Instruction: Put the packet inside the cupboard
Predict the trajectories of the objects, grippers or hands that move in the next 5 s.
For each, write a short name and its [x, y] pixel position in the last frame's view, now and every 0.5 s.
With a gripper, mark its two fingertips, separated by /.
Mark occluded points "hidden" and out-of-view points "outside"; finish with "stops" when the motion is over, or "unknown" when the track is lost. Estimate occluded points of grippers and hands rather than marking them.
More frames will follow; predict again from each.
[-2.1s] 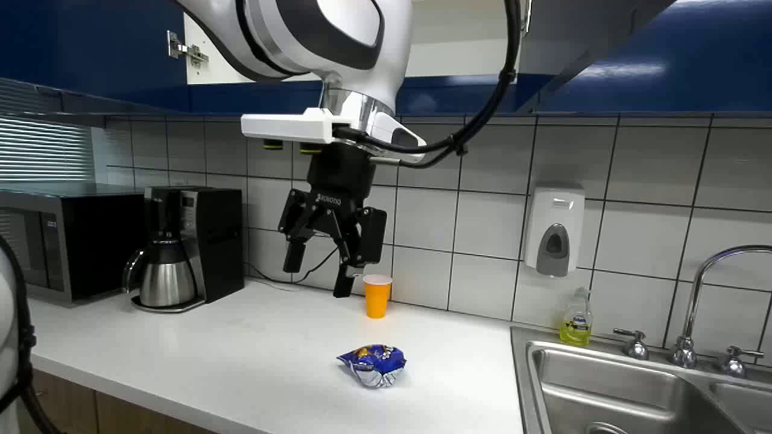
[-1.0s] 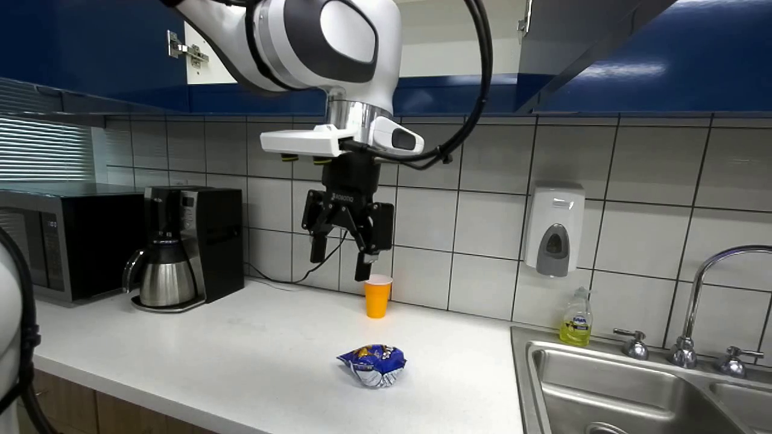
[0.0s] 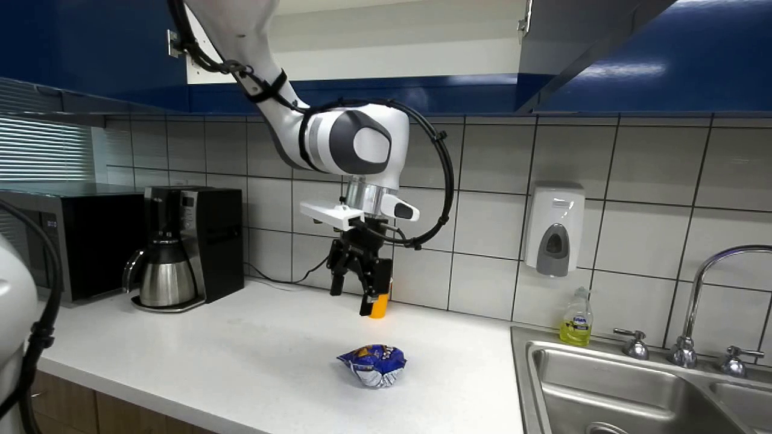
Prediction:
gripper: [366, 314]/[336, 296] [380, 333]/[353, 316] [382, 338]/[358, 322] [382, 347]/[361, 331] [385, 352]/[366, 336] [385, 354]/[367, 339] [386, 356]/[368, 341] [384, 359]/[370, 347] [379, 357]/[374, 353] [378, 350]/[377, 350] [377, 346]/[376, 346]

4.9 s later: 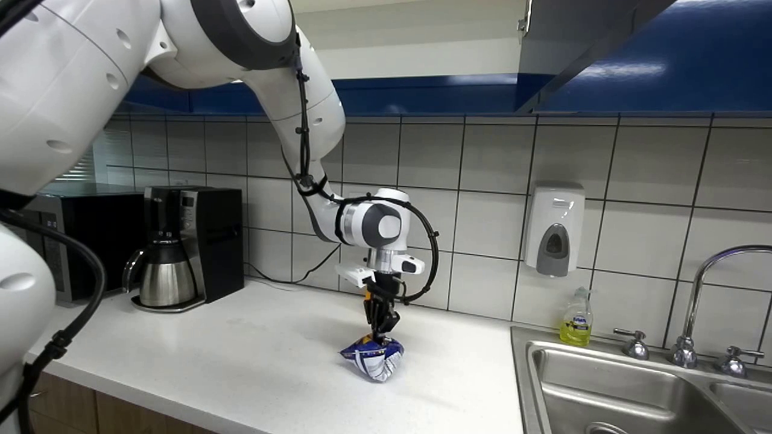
blue and white snack packet: [374, 358] [362, 353] [350, 347] [329, 335] [311, 298] [306, 207] [301, 115] [297, 29] [304, 6] [320, 7] [333, 24]
gripper: [377, 347]/[377, 347] [367, 342]/[367, 342] [350, 336]/[349, 336] [330, 326]/[330, 326] [313, 285]/[313, 285] [303, 200]/[303, 200] [298, 91]/[298, 91] [296, 19]/[295, 19] outside outside [332, 18]/[331, 19]

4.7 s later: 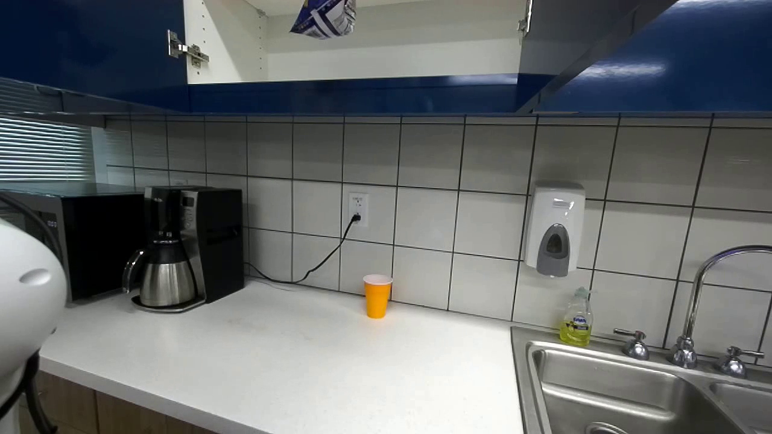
blue and white snack packet: [326, 13] [339, 34] [347, 48] [354, 61] [361, 66] stops
gripper: [325, 6]/[324, 6] [338, 27]/[338, 27] [347, 40]/[346, 40] [354, 54]/[354, 54] [359, 62]/[357, 62] [368, 58]/[349, 60] [376, 43]/[348, 47] [376, 32]/[347, 36] [372, 15]/[341, 21] [365, 2]/[331, 9] outside/[309, 8]

